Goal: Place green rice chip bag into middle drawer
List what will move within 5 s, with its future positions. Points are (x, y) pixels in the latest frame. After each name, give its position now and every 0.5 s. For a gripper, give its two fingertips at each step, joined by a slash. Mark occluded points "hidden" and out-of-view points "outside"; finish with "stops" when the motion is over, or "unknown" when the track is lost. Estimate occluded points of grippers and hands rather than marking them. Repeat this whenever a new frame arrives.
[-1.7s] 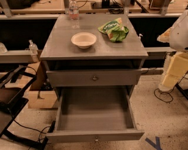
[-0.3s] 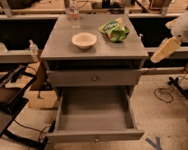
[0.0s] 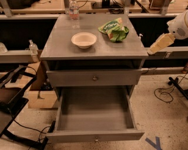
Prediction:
green rice chip bag: (115, 30) (115, 30) (115, 30) (115, 30) (115, 30) (115, 30) (114, 29) (111, 28) stops
robot gripper: (149, 52)/(168, 23) (143, 49)/(159, 22) (136, 46)/(151, 19) (130, 42)/(144, 16) (123, 38)/(137, 13) (114, 40)/(126, 16) (105, 42)/(116, 20) (103, 42)/(112, 23) (105, 39)/(110, 29) (105, 38)/(108, 32) (105, 38)/(107, 34)

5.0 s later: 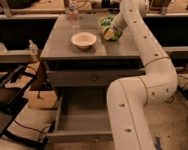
green rice chip bag: (110, 28) (110, 28) (110, 28) (113, 25) (123, 18) (123, 19) (124, 23) (124, 27) (125, 24) (127, 19) (130, 18)
robot gripper: (105, 38)/(107, 34) (105, 38)/(107, 34) (105, 38)/(107, 34) (108, 35)/(110, 31) (115, 25)/(117, 22) (114, 25)/(116, 23) (117, 23)/(120, 23) (119, 23)/(122, 23) (120, 19)/(123, 19) (123, 13)/(125, 13) (125, 12)/(127, 12)

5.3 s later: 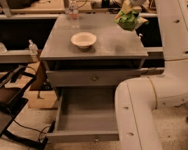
green rice chip bag: (130, 21) (130, 20) (131, 19) (133, 17) (137, 13) (136, 13) (133, 13) (137, 12) (145, 11) (151, 12) (153, 14)
robot gripper: (125, 13)/(127, 13) (125, 13)/(127, 13) (125, 11)/(128, 11) (127, 9)/(130, 9) (129, 5)/(132, 5) (128, 4)/(131, 5) (126, 5)/(129, 5) (129, 2)/(132, 2) (136, 1)/(140, 1) (142, 0)/(145, 0) (144, 0)/(147, 0)

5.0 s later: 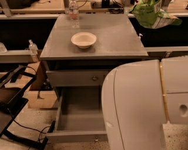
green rice chip bag: (153, 14) (150, 24) (148, 35) (145, 43) (143, 47) (141, 52) (138, 59) (137, 76) (135, 92) (127, 90) (123, 92)
robot gripper: (144, 0)/(147, 0) (144, 9)/(147, 9) (144, 19)/(147, 19) (144, 27)/(147, 27) (143, 32)/(146, 33) (143, 37)/(145, 39) (141, 45)/(143, 47) (140, 63)/(142, 65) (140, 81)/(141, 83) (131, 80)/(133, 83) (126, 82)/(128, 84)

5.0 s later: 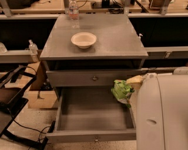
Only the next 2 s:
green rice chip bag: (123, 92) (114, 100) (109, 103) (107, 107) (105, 117)
robot gripper: (126, 82)/(128, 84) (116, 91)/(117, 93) (110, 95)/(111, 97) (108, 94)/(112, 99) (104, 91)/(117, 105)

